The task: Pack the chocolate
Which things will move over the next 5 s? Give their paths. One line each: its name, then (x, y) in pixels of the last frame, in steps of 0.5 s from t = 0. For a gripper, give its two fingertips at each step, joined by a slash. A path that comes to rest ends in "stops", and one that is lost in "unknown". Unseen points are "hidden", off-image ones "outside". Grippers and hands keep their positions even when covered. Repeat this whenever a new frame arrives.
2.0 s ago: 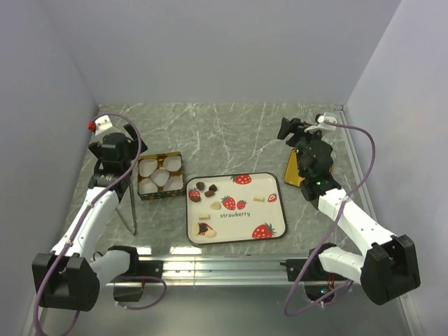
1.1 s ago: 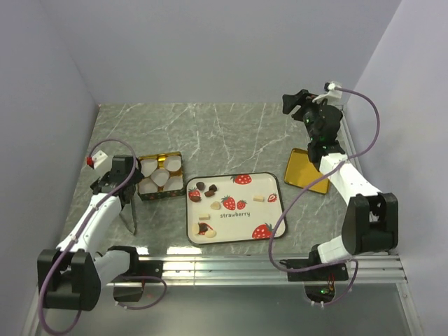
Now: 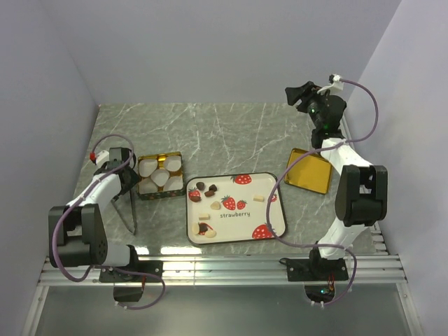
metal tongs: (124, 202) (124, 202) (126, 193) (125, 182) (124, 158) (122, 153) stops
robot's left gripper: (117, 196)/(131, 184) (124, 192)/(130, 188) (126, 183)/(126, 183) (126, 166)/(126, 166) (129, 139)/(129, 139) (124, 141)/(134, 140) (105, 142)/(124, 133) (111, 165)/(129, 155) (113, 167)/(131, 158) (116, 163)/(126, 158) (117, 164)/(125, 160)
robot's right gripper: (288, 88)/(300, 92) (292, 88)/(306, 91) (300, 89)/(315, 92) (306, 92)/(321, 95) (313, 93)/(329, 97) (315, 97)/(332, 101) (311, 98)/(328, 102) (307, 99)/(325, 102) stops

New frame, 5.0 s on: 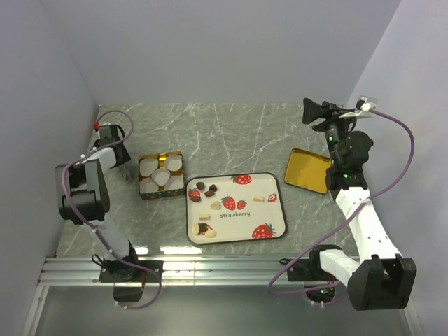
metal tongs: (120, 154) (118, 139) (140, 139) (179, 144) (216, 165) (232, 185) (237, 194) (243, 209) (249, 214) stops
robot's left gripper: (117, 163)/(125, 160) (115, 153)/(123, 150) (131, 140)/(139, 138) (184, 149)/(191, 151) (217, 171)/(223, 175) (221, 187)/(228, 192) (228, 197)/(236, 202) (231, 209)/(241, 215) (236, 216)/(247, 222) stops
robot's right gripper: (307, 98)/(324, 101) (302, 100)/(318, 103) (297, 103)/(313, 105) (304, 113)/(321, 116) (310, 119)/(327, 123) (311, 129)/(329, 132) (306, 134)/(323, 136) (310, 150)/(327, 150) (310, 156)/(327, 156) (310, 156)/(327, 156) (313, 158)/(330, 159)

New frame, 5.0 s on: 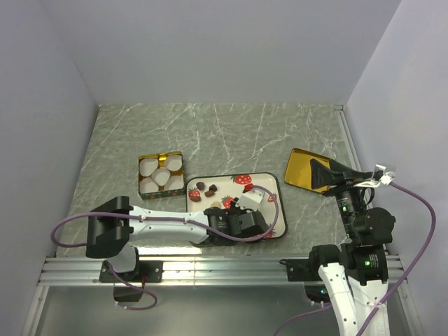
metal tongs: (249, 214) (231, 202) (201, 192) (173, 180) (167, 178) (169, 175) (178, 181) (193, 190) (199, 198) (199, 202) (200, 203)
robot's left gripper: (237, 217)/(244, 221) (223, 205)/(230, 208) (186, 185)/(193, 185) (165, 174)/(172, 173) (165, 177)/(172, 176) (162, 179)/(173, 177) (169, 181)/(179, 180) (187, 195)/(197, 197) (192, 205)/(202, 207) (192, 209)/(203, 211) (196, 210)/(202, 212)
robot's right gripper: (313, 158)/(330, 159) (314, 156)/(332, 157) (303, 141)/(319, 142) (297, 134)/(312, 134) (295, 133)/(311, 134) (295, 133)/(310, 134) (295, 134)/(310, 134) (296, 136)/(311, 136) (299, 144)/(314, 144) (302, 149)/(318, 149) (302, 150)/(318, 151)

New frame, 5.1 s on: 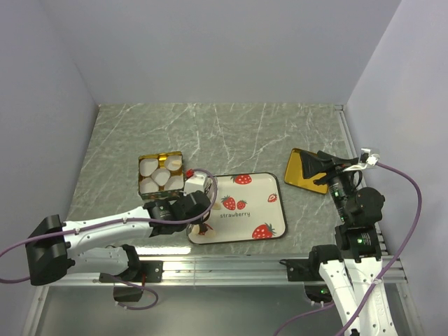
metal tongs: (200, 203) (190, 195) (180, 185) (169, 176) (166, 176) (169, 176) (175, 183) (181, 189) (187, 196) (190, 203) (193, 206)
small dark chocolate: (211, 187) hidden hidden hidden hidden hidden hidden hidden hidden (176, 168) (176, 168)
robot's left gripper: (196, 210)/(202, 211) (192, 207)/(199, 209) (181, 193)/(188, 194) (166, 181)/(172, 181) (161, 181)/(168, 180) (160, 181)/(170, 180) (163, 180)/(172, 180) (178, 190)/(187, 191) (182, 203)/(191, 204) (182, 210)/(192, 211) (185, 213)/(192, 213)

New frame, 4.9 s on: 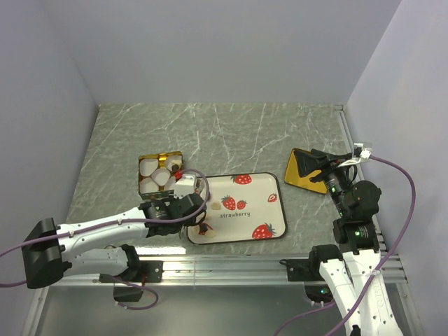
metal tongs: (193, 206) (189, 201) (181, 192) (165, 178) (155, 179) (152, 180) (153, 180) (160, 182) (183, 191) (190, 200) (196, 209)
heart-shaped dark chocolate: (198, 183) hidden hidden hidden hidden hidden hidden hidden (150, 165) stops
robot's left gripper: (184, 213)/(193, 213) (184, 209)/(191, 210) (177, 198)/(184, 198) (161, 182)/(168, 181) (150, 182)/(157, 180) (147, 186)/(153, 183) (145, 187)/(156, 183) (156, 188)/(163, 186) (180, 198)/(188, 199) (184, 208)/(192, 209) (187, 215)/(196, 217)

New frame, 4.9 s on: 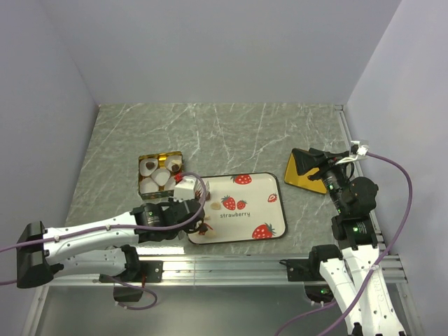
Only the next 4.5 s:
metal tongs: (195, 209) (200, 211) (200, 209) (176, 181) (160, 177) (153, 176) (150, 178) (152, 179) (162, 181) (186, 193)
oblong brown chocolate: (208, 196) hidden hidden hidden hidden hidden hidden hidden hidden (156, 165)
robot's left gripper: (187, 214)/(195, 216) (191, 218)/(197, 219) (192, 214)/(197, 215) (172, 183)/(177, 182) (151, 179)/(156, 178) (150, 182)/(155, 180) (148, 183)/(154, 181) (146, 185)/(155, 182) (159, 187)/(167, 185) (183, 200)/(190, 201)

